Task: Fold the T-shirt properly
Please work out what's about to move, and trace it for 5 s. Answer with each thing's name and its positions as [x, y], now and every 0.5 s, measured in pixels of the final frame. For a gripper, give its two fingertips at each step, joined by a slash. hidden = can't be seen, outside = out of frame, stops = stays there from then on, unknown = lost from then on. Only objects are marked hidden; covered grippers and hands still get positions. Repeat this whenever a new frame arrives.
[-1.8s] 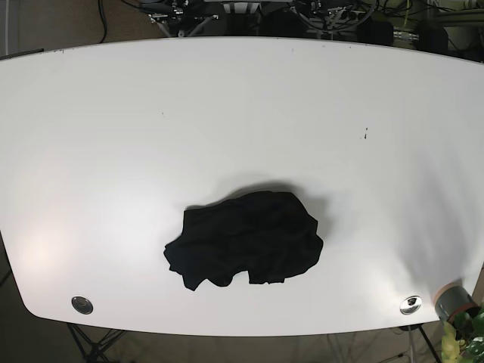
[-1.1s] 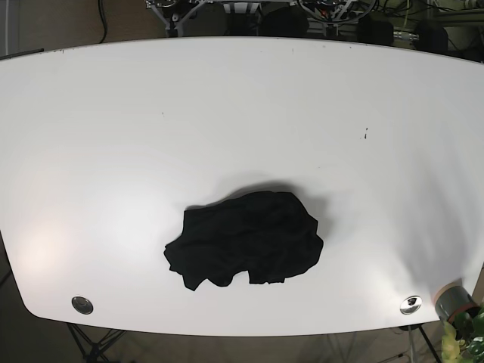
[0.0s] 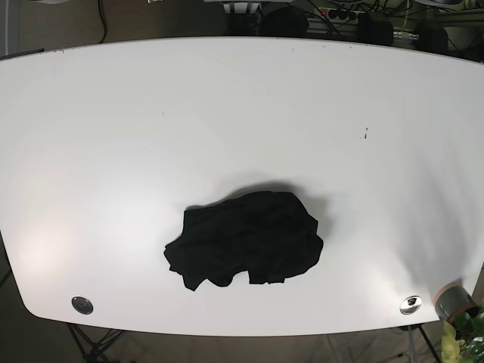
robot's left gripper: outside outside [368, 16]/[347, 16] [369, 26]/[348, 27] [377, 65]/[345, 67] [382, 98]/[349, 100] [384, 137]/[352, 139] [399, 166]/[367, 171] [402, 168]/[370, 172] stops
robot's right gripper: outside outside outside [151, 58]/[142, 60] [154, 118]/[144, 120] [164, 191]/[142, 196] [171, 224]/[151, 227] [198, 222]/[170, 226] [200, 216]/[173, 218] [203, 218]/[189, 218] [200, 201]/[198, 202]

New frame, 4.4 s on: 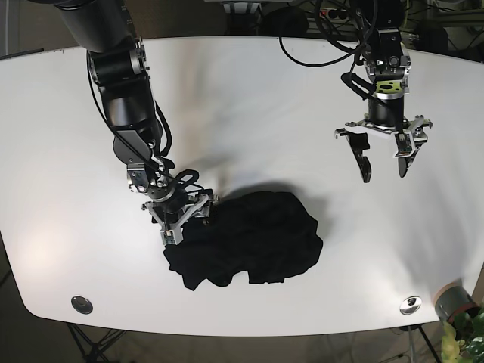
black printed T-shirt: [245, 239] [244, 233] [241, 225] [207, 239] [174, 272] [167, 307] [191, 307] [207, 297] [200, 298] [193, 299] [191, 299]
robot's left gripper: [402, 168]/[370, 172] [404, 169]/[372, 172] [401, 168]/[368, 171] [372, 177]/[338, 172] [355, 202]/[307, 191] [326, 211]/[280, 195] [315, 218]/[271, 203] [298, 222]/[256, 207] [266, 227]/[226, 208] [233, 211]/[196, 187] [212, 220]/[176, 198]
robot's right gripper: [208, 219]/[184, 220] [200, 207]/[198, 207] [198, 206]/[196, 206] [166, 270]/[163, 271] outside outside outside outside outside outside outside

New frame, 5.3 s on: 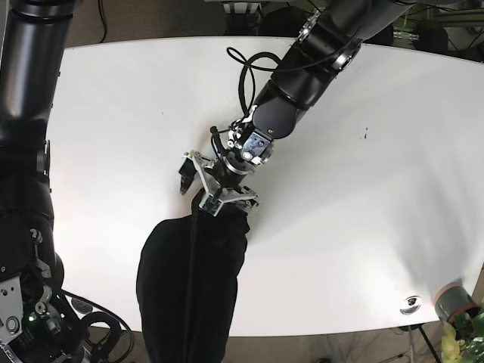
black printed T-shirt: [190, 299] [189, 299] [193, 294] [196, 289] [200, 284] [221, 266] [295, 318] [274, 304] [257, 283] [246, 252] [235, 220]
robot's left gripper: [221, 218]/[188, 196] [200, 214]/[199, 213] [227, 232]/[226, 232] [264, 220]/[263, 220] [279, 203]/[278, 203] [348, 254]/[346, 254] [430, 352]/[428, 352] outside [420, 283]/[418, 282] [420, 195]/[419, 195] [413, 146]/[412, 146]
robot's right gripper: outside outside outside outside outside outside outside outside [111, 300]/[108, 300] [118, 195]/[116, 195] [129, 136]/[127, 135]

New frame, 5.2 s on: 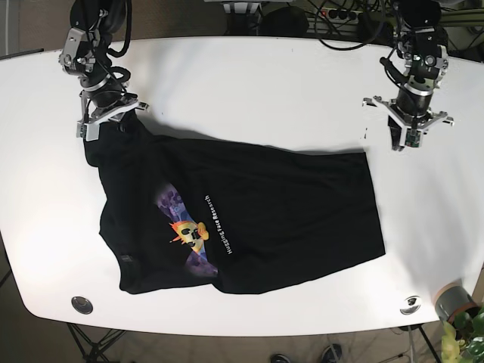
black printed T-shirt: [231, 208] [231, 208] [231, 209] [231, 209] [231, 209] [231, 209] [239, 209] [253, 188] [261, 167] [262, 162] [261, 161]
robot's left gripper: [399, 150]/[398, 150] [383, 205]/[347, 197] [367, 206]/[335, 197] [368, 177]/[337, 168] [364, 185]/[332, 177] [343, 180]/[340, 179] [366, 187]/[365, 187] [392, 138]/[392, 138] [391, 104]/[390, 104] [400, 107]/[388, 102] [417, 116]/[391, 107]
robot's right gripper: [131, 132]/[129, 131] [130, 141]/[128, 140] [135, 150]/[133, 150] [137, 152]/[135, 151] [137, 152]/[135, 151] [143, 153]/[141, 152] [142, 154]/[140, 153] [149, 134]/[147, 133] [155, 98]/[153, 98] [165, 98]/[145, 93] [151, 137]/[129, 133]

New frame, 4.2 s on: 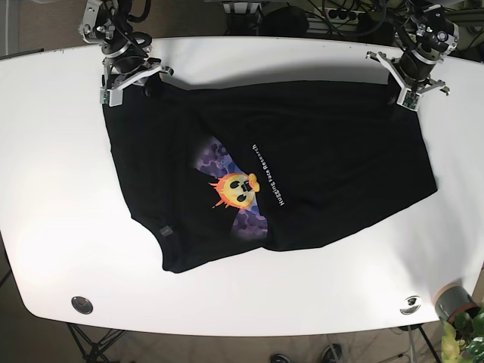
black printed T-shirt: [262, 163] [261, 162] [260, 161] [259, 160] [259, 160] [258, 157] [252, 145] [254, 133] stops
robot's left gripper: [392, 105]/[391, 104] [406, 108]/[381, 97] [425, 118]/[398, 111] [424, 126]/[397, 119] [422, 124]/[395, 118] [428, 127]/[402, 121] [432, 139]/[406, 133] [438, 146]/[413, 141] [438, 155]/[412, 150] [437, 153]/[412, 148] [435, 147]/[410, 143]
robot's right gripper: [157, 96]/[154, 95] [165, 108]/[143, 103] [145, 160]/[123, 156] [146, 197]/[125, 193] [141, 211]/[120, 207] [146, 200]/[142, 200] [130, 168]/[129, 167] [134, 126]/[132, 125] [131, 156]/[103, 150] [137, 200]/[110, 193] [145, 214]/[119, 205]

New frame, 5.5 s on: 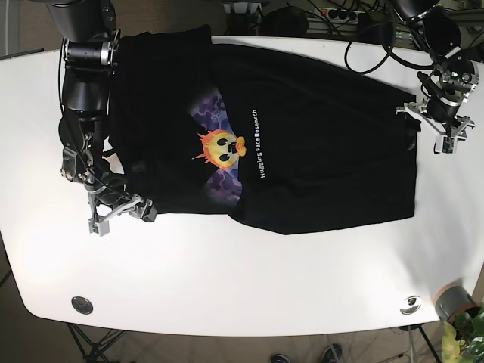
black printed T-shirt: [253, 132] [253, 132] [253, 132] [253, 132] [253, 132] [253, 132] [253, 132] [255, 153] [273, 247] [291, 340] [276, 329]
robot's left gripper: [435, 148]/[410, 144] [435, 150]/[410, 146] [434, 182]/[411, 180] [432, 201]/[404, 201] [414, 197]/[387, 196] [407, 186]/[381, 186] [394, 187]/[393, 187] [395, 210]/[394, 210] [412, 301]/[411, 301] outside [449, 350]/[448, 350]
robot's right gripper: [152, 219]/[125, 211] [147, 214]/[133, 209] [146, 212]/[144, 211] [144, 213]/[142, 212] [145, 213]/[143, 212] [145, 213]/[143, 212] [145, 213]/[143, 212] [139, 230]/[136, 229] [104, 305]/[101, 305] outside [79, 354]/[76, 353]

